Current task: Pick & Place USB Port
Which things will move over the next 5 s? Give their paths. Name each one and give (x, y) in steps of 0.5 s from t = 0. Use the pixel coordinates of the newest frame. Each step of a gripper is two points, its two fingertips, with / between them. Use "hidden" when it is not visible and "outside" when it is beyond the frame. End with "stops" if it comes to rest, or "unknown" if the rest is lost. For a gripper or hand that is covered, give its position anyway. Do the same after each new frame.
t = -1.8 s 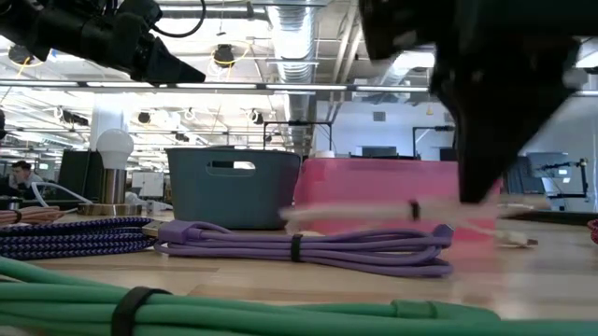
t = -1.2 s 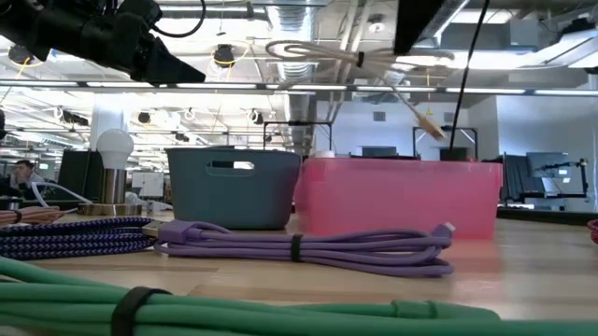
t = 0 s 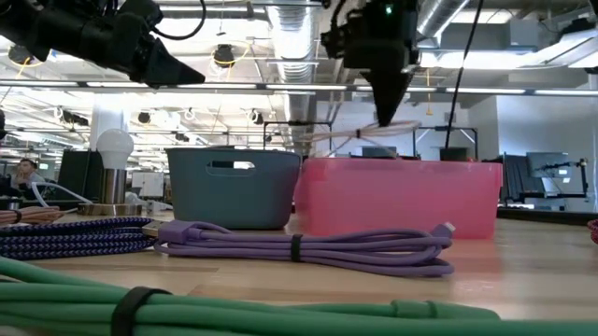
robot's right gripper: (383, 125)/(383, 125) (390, 179)/(390, 179) (383, 202)/(384, 202) (371, 162)/(376, 164) (417, 127)/(416, 129) (444, 103)/(443, 104) (431, 43)/(433, 45) (420, 50)/(423, 53) (489, 36)/(494, 39) outside outside

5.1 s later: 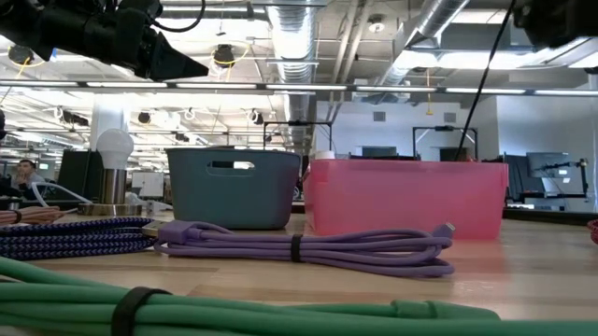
red braided USB cable: (594, 231) (594, 231) (586, 230) (538, 206) (450, 153) (361, 100) (288, 102) (252, 129) (250, 132) hidden hidden
robot's right gripper: outside outside outside outside (481, 69)/(481, 69) (358, 65)/(358, 65) (290, 112)/(290, 112) (249, 133)/(249, 133) (252, 138)/(255, 141) (253, 112)/(262, 127) (312, 90)/(316, 93)

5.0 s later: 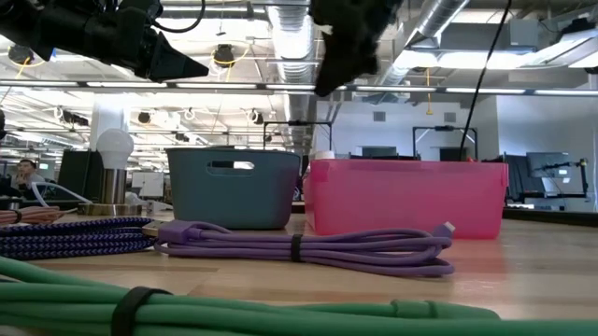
robot's left gripper: (207, 73)/(207, 72) (207, 73)/(207, 72) (207, 73)/(207, 72) (207, 73)/(207, 72) (207, 73)/(207, 72) (206, 74)/(206, 73) (190, 57)/(190, 57) (125, 124)/(125, 124) (91, 144)/(92, 144) (83, 144)/(87, 143) (67, 156)/(85, 155)
robot's right gripper: (312, 90)/(316, 93) (368, 84)/(368, 85) (416, 58)/(415, 59) (443, 65)/(442, 65) (448, 73)/(447, 74) (448, 71)/(448, 72) (448, 71)/(448, 72) (448, 70)/(448, 71) (448, 70)/(448, 71) (448, 72)/(448, 72) (449, 79)/(449, 80)

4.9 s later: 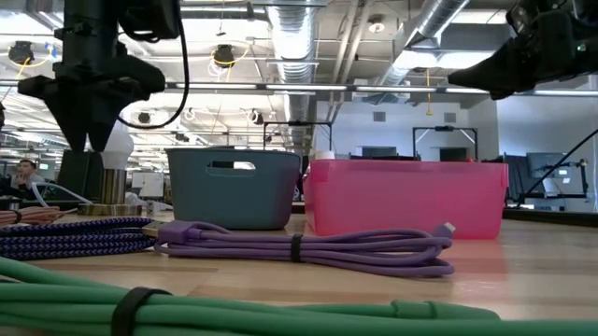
peach USB cable: (26, 217) (26, 217) (57, 219) (62, 219) (62, 219) (66, 209) (77, 184) (116, 150) (218, 118) (297, 109) (333, 122)
grey plastic basket: (234, 189) (234, 189) (237, 189) (243, 189) stops
robot's left gripper: (73, 150)/(89, 148) outside (31, 215)/(47, 211) (31, 205)/(48, 198) (54, 212)/(69, 204) (46, 234)/(52, 231) (111, 187)/(112, 186) (150, 126)/(151, 124) (243, 64)/(244, 62) (305, 84)/(305, 82) (355, 101)/(356, 99)

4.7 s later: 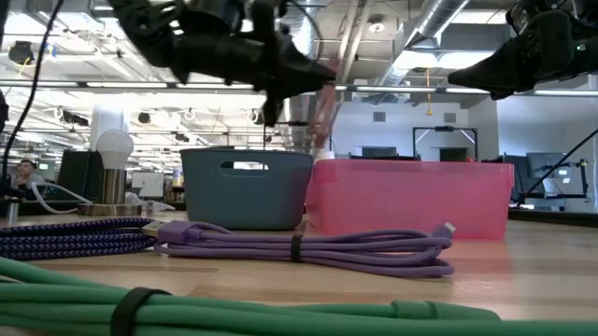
peach USB cable: (323, 112) (340, 129) (357, 146) hidden hidden hidden hidden hidden hidden hidden hidden
robot's left gripper: (336, 74)/(336, 72) (364, 102)/(365, 100) (364, 129)/(365, 127) (361, 134)/(368, 122) (323, 51)/(324, 40) (223, 16)/(218, 7) (206, 62)/(203, 60) (185, 73)/(185, 73) (167, 51)/(167, 50) (171, 60)/(171, 59) (171, 60)/(171, 60)
robot's right gripper: (449, 78)/(448, 78) (449, 78)/(448, 78) (448, 80)/(448, 81) (448, 80)/(448, 81) (448, 80)/(448, 81) (448, 80)/(448, 80) (449, 78)/(449, 78) (448, 52)/(448, 53) (448, 52)/(447, 53) (429, 44)/(429, 44) (388, 27)/(388, 27)

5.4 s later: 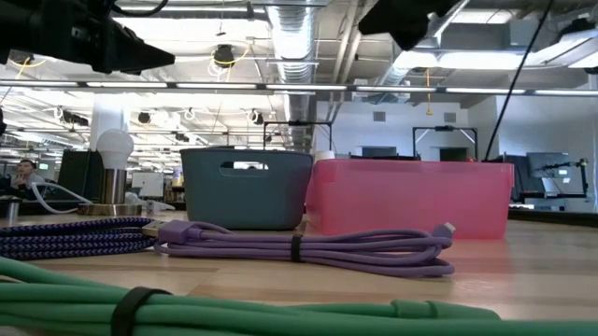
purple USB cable: (304, 249) (304, 249) (304, 249) (304, 249) (304, 249) (312, 252) (338, 262) (360, 271) stops
pink plastic bin: (410, 199) (410, 199) (410, 199) (410, 199) (410, 199) (414, 194) (424, 179) (431, 169) (422, 187) (416, 199) (416, 199)
robot's left gripper: (172, 59)/(171, 58) (172, 58)/(171, 58) (172, 59)/(172, 59) (175, 72)/(175, 72) (178, 67)/(178, 66) stops
robot's right gripper: (363, 27)/(363, 27) (361, 71)/(361, 71) (326, 28)/(326, 28) (305, 76)/(305, 76) (326, 100)/(329, 114) (340, 172)/(342, 182) (345, 223)/(347, 230) (361, 199)/(361, 224) (295, 113)/(299, 136) (326, 50)/(328, 89) (324, 27)/(345, 76)

